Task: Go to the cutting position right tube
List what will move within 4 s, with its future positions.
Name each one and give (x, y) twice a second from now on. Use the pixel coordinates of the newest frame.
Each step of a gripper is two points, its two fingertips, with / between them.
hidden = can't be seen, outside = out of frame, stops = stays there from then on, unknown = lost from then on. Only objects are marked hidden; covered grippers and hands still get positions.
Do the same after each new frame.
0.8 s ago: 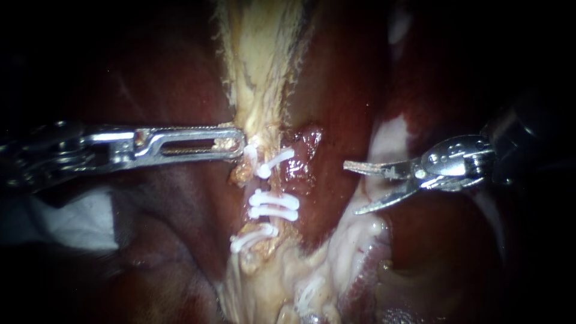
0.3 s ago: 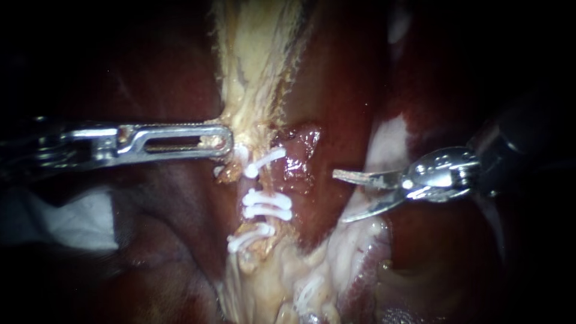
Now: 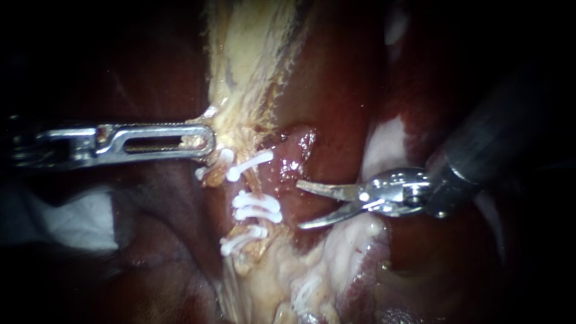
right gripper: (297, 184)/(300, 227) (265, 166)/(269, 203) (252, 169)/(254, 205) (244, 175)/(243, 211) (229, 181)/(232, 217) (213, 184)/(219, 220) (208, 183)/(213, 218) stops

